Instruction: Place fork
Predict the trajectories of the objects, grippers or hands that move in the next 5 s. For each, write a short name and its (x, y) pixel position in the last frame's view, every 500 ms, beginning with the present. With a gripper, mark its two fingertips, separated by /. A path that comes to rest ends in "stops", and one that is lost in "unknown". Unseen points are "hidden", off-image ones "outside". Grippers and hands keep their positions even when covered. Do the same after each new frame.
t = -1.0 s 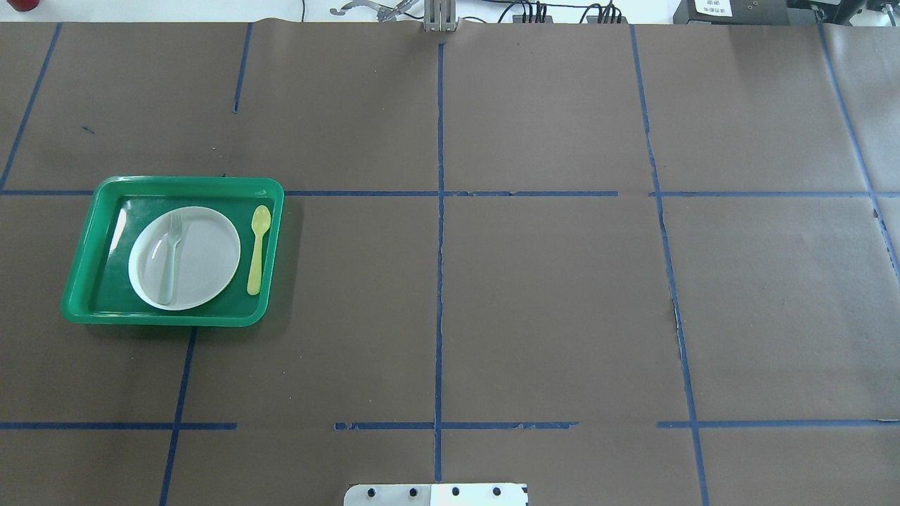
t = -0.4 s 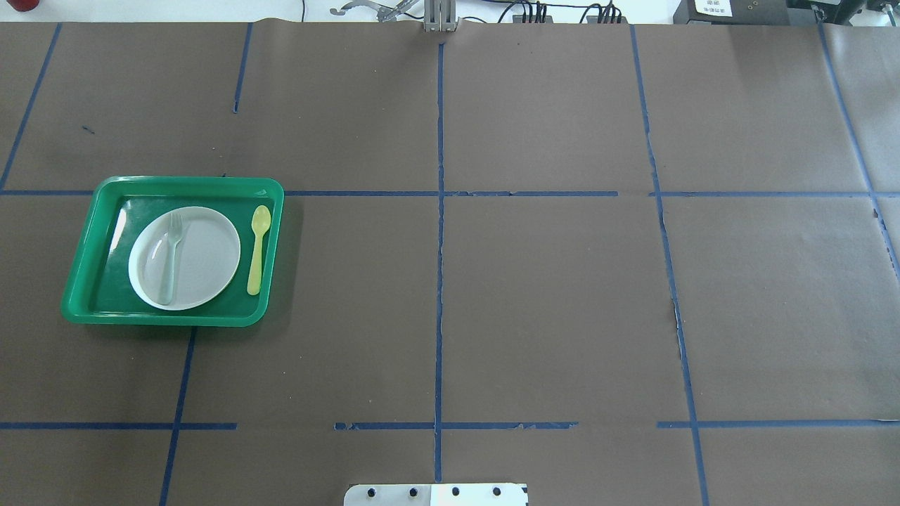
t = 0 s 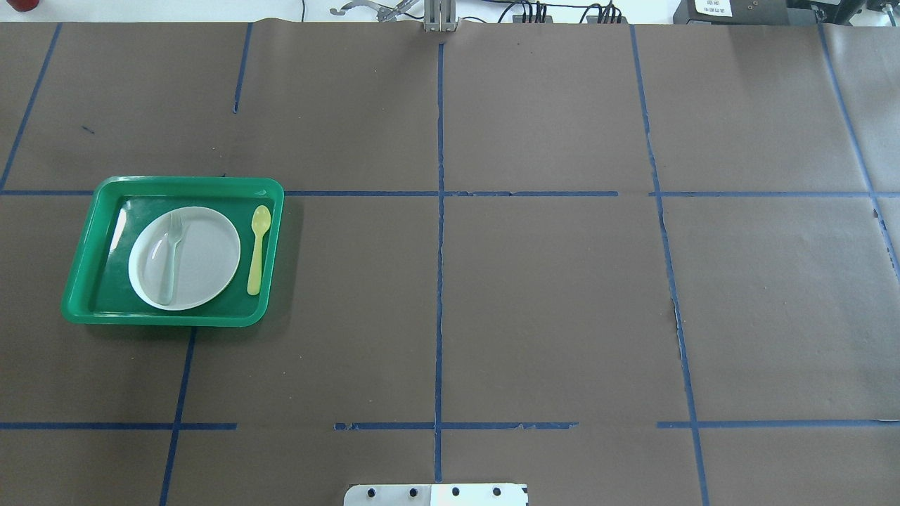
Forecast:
pale translucent plastic fork: (172, 259) (172, 259) (172, 259) (172, 259) (172, 259) (171, 259) (169, 261) (151, 233) (121, 220) (107, 229) (114, 237)
robot's left gripper: outside outside (77, 220)/(131, 221) (125, 236)/(173, 237) (140, 248)/(182, 250) (152, 255)/(188, 257) (164, 259)/(179, 260) (164, 240)/(172, 240) (111, 215)/(120, 216) (107, 226)/(116, 226) (114, 237)/(122, 237)

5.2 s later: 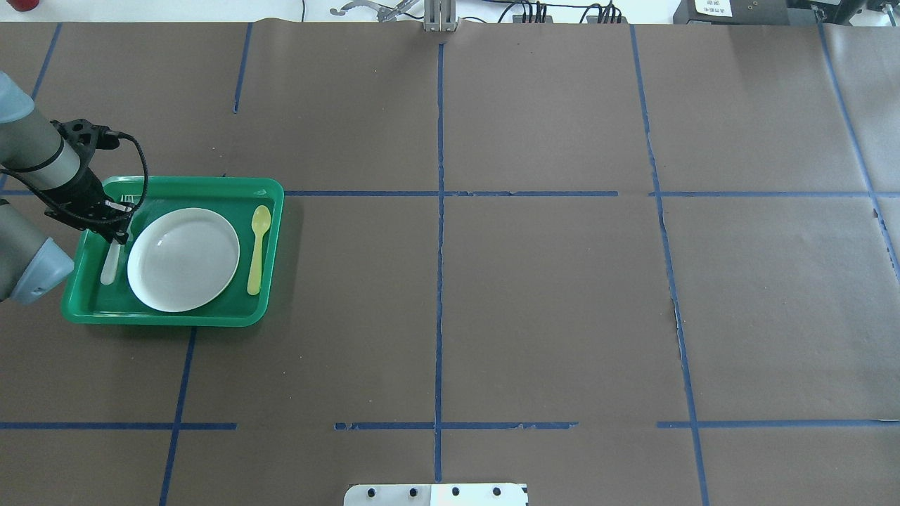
robot's left gripper: (116, 239)/(124, 240) (103, 235)/(137, 238) (53, 188)/(91, 191) outside outside outside outside outside outside stops

